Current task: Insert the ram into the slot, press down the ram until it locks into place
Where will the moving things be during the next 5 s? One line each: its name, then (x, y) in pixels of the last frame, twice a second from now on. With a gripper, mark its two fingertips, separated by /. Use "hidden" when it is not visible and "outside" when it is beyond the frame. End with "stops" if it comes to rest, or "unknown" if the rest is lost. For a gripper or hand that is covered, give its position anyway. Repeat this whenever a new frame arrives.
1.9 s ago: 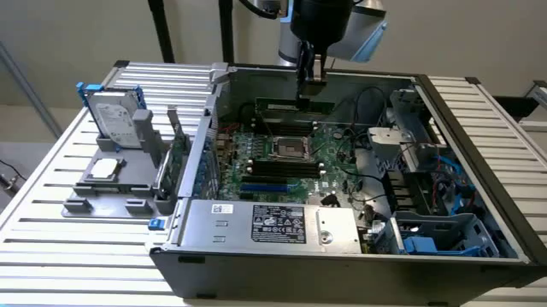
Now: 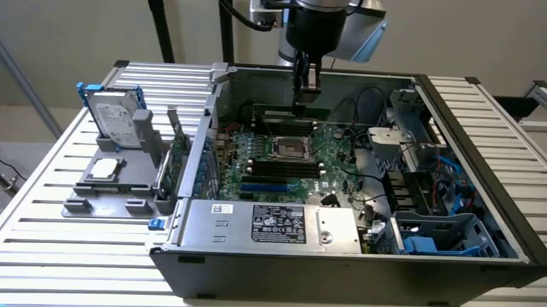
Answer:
green RAM stick: (291, 113) (290, 117) (290, 122) (290, 129) (290, 133) (291, 138) (290, 142) (289, 146) (289, 150) (288, 153) (287, 156)
gripper: (302, 102)/(302, 103) (300, 107)/(301, 108) (300, 112)/(300, 113) (299, 117)/(299, 118) (299, 122)/(299, 123) (299, 126)/(299, 127) (298, 131)/(298, 132) (297, 134)/(297, 135) (296, 138)/(296, 139) (295, 141)/(295, 142) (294, 144)/(294, 145)

